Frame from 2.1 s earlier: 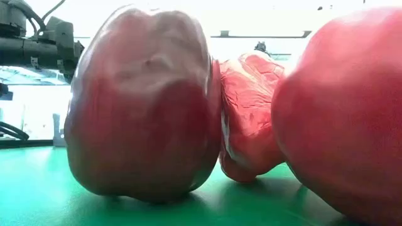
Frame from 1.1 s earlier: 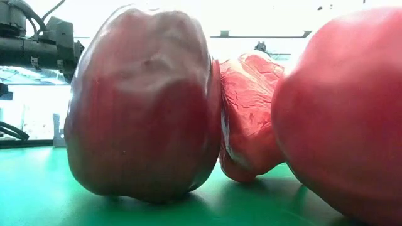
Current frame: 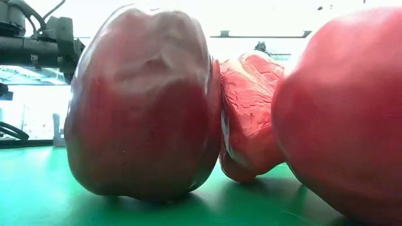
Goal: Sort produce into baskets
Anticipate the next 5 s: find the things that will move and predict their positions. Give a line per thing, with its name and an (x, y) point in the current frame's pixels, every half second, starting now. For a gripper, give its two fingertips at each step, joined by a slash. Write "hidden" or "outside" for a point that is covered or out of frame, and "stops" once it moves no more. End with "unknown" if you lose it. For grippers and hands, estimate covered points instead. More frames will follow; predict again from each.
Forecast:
robot's left gripper: (114, 61)/(114, 61) (113, 51)/(113, 51) (127, 65)/(127, 61) (136, 73)/(136, 70) (143, 80)/(143, 77) (161, 88)/(162, 86) (170, 75)/(171, 72) (169, 78)/(170, 75) (169, 78)/(170, 76) (167, 83)/(168, 80) (166, 82)/(168, 80)
robot's right gripper: (309, 61)/(309, 62) (307, 62)/(307, 63) (297, 65)/(300, 69) (304, 83)/(308, 85) (335, 92)/(339, 96) (339, 103)/(342, 104) (316, 108)/(320, 107) (312, 117)/(316, 116) (309, 113)/(310, 113) (269, 64)/(269, 65) (237, 48)/(236, 50)

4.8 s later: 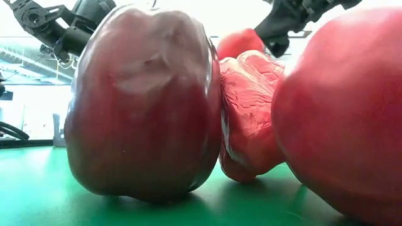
robot's left gripper: (166, 82)/(168, 80) (166, 83)/(168, 80) (166, 84)/(168, 80) (165, 84)/(167, 81) (164, 86)/(166, 84) (164, 88)/(165, 86) (163, 88)/(165, 86) (164, 86)/(166, 84) (165, 86)/(166, 83) (163, 88)/(165, 86) (163, 89)/(165, 87)
robot's right gripper: (246, 37)/(246, 39) (231, 69)/(230, 73) (260, 65)/(261, 67) (285, 98)/(278, 100) (296, 131)/(286, 130) (293, 138)/(290, 137) (260, 87)/(259, 86) (210, 30)/(210, 31) (203, 80)/(202, 82) (203, 41)/(199, 52) (303, 74)/(299, 81)

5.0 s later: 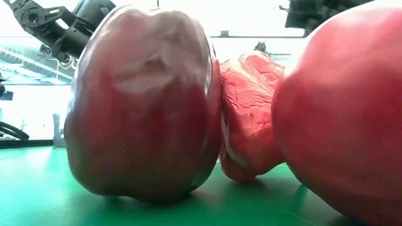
wrinkled red pepper: (250, 116) (250, 116) (250, 116) (250, 116) (250, 116) (250, 116) (250, 116) (259, 118) hidden hidden hidden
robot's left gripper: (163, 89)/(165, 87) (165, 83)/(167, 81) (164, 46)/(159, 38) (145, 26)/(138, 14) (147, 67)/(142, 56) (140, 63)/(134, 50) (141, 61)/(135, 47) (141, 59)/(135, 46) (154, 63)/(151, 52) (159, 46)/(159, 38) (161, 76)/(167, 70)
robot's right gripper: (303, 74)/(299, 81) (324, 62)/(315, 74) (306, 31)/(289, 59) outside outside/(239, 27) (255, 39)/(235, 77) (251, 38)/(231, 85) (251, 86)/(234, 116) outside (198, 87)/(203, 90) (191, 49)/(194, 61)

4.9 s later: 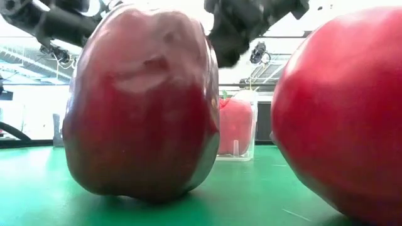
robot's left gripper: (163, 67)/(167, 59) (157, 93)/(167, 89) (172, 115)/(186, 112) (167, 134)/(181, 136) (163, 111)/(173, 111) (190, 75)/(193, 71) (186, 94)/(182, 88) (187, 74)/(195, 69) (174, 91)/(187, 85) (191, 86)/(204, 76) (176, 91)/(189, 82)
robot's right gripper: (191, 58)/(193, 71) (216, 53)/(220, 59) (225, 64)/(228, 71) (231, 70)/(233, 75) (238, 83)/(240, 88) (239, 93)/(241, 101) (248, 51)/(249, 64) (259, 66)/(263, 71) (262, 71)/(266, 73) (260, 71)/(265, 74) (270, 74)/(271, 81)

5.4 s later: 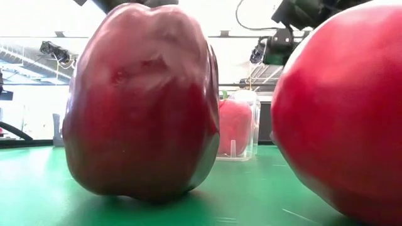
smooth red bell pepper: (229, 127) (227, 128) (225, 128) (223, 129) (219, 129) (214, 129) stops
clear plastic basket: (224, 126) (220, 127) (217, 128) (214, 129) (209, 128) (204, 128) stops
robot's left gripper: (182, 75)/(195, 61) (184, 71)/(196, 58) (182, 70)/(194, 67) (165, 91)/(178, 95) (168, 104)/(181, 106) (182, 95)/(194, 95) (185, 91)/(198, 85) (196, 111)/(210, 106) (195, 127)/(208, 124) (192, 130)/(200, 128) (166, 105)/(174, 105)
robot's right gripper: (279, 113)/(274, 120) (249, 112)/(251, 119) (248, 85)/(255, 92) (216, 93)/(228, 98) (215, 118)/(223, 121) (234, 96)/(241, 99) (241, 73)/(248, 81) (247, 80)/(254, 87) (256, 95)/(261, 100) (253, 91)/(259, 98) (256, 89)/(259, 96)

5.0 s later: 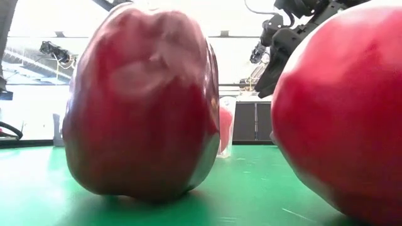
robot's left gripper: (166, 105)/(174, 105) (127, 91)/(136, 91) (106, 109)/(121, 111) (108, 102)/(125, 103) (148, 87)/(158, 79) (163, 88)/(171, 80) (165, 88)/(173, 79) (165, 86)/(174, 76) stops
robot's right gripper: (256, 89)/(259, 96) (252, 84)/(256, 93) (252, 85)/(256, 93) (258, 97)/(266, 97) (264, 106)/(272, 101) (270, 111)/(280, 106) (272, 115)/(282, 116) (267, 115)/(276, 115) (270, 116)/(279, 117) (277, 120)/(291, 119) (274, 146)/(287, 145)

